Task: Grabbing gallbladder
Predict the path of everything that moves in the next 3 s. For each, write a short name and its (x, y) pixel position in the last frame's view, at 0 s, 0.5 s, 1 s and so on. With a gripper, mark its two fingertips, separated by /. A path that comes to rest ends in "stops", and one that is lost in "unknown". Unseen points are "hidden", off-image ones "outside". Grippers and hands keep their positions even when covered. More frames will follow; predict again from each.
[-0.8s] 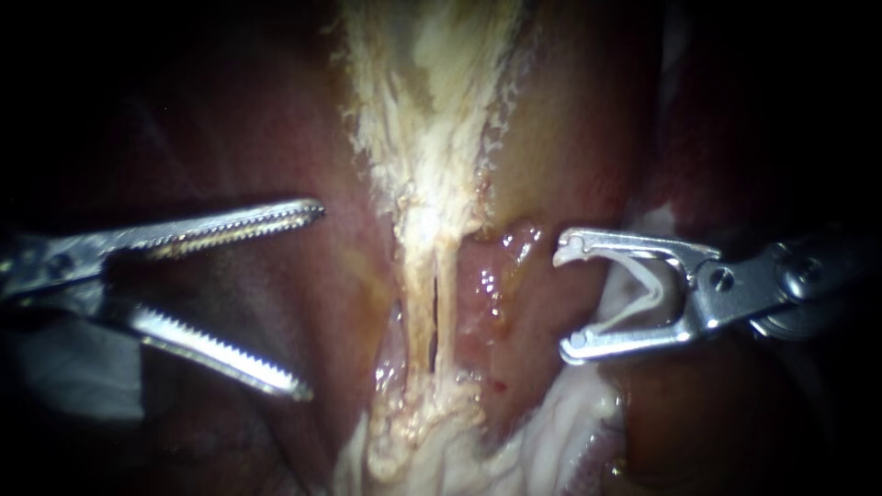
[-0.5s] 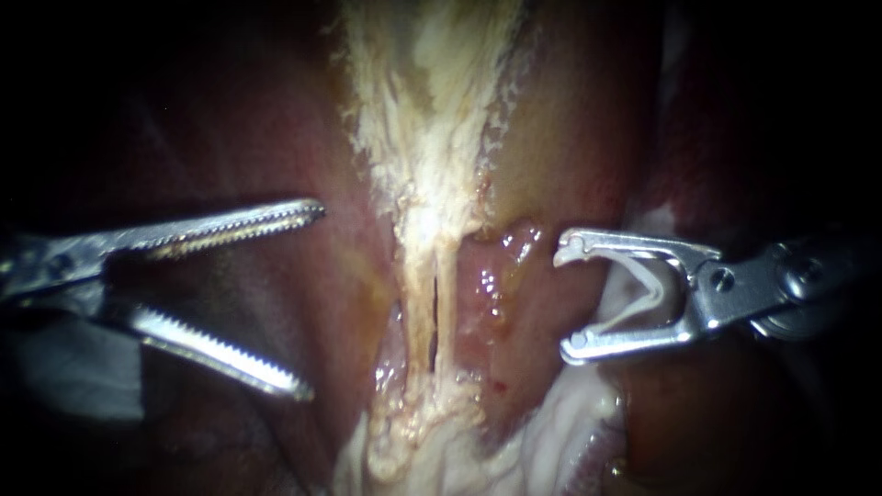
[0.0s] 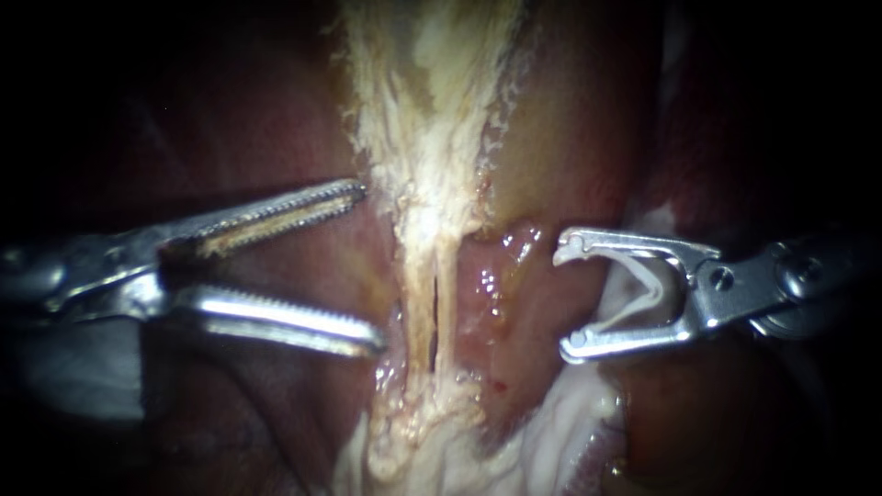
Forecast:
left gripper: (365, 190)/(383, 343) (398, 178)/(433, 291) (416, 186)/(441, 231) (398, 186)/(422, 227) (397, 179)/(419, 215) (396, 171)/(417, 203) (395, 165)/(415, 193)

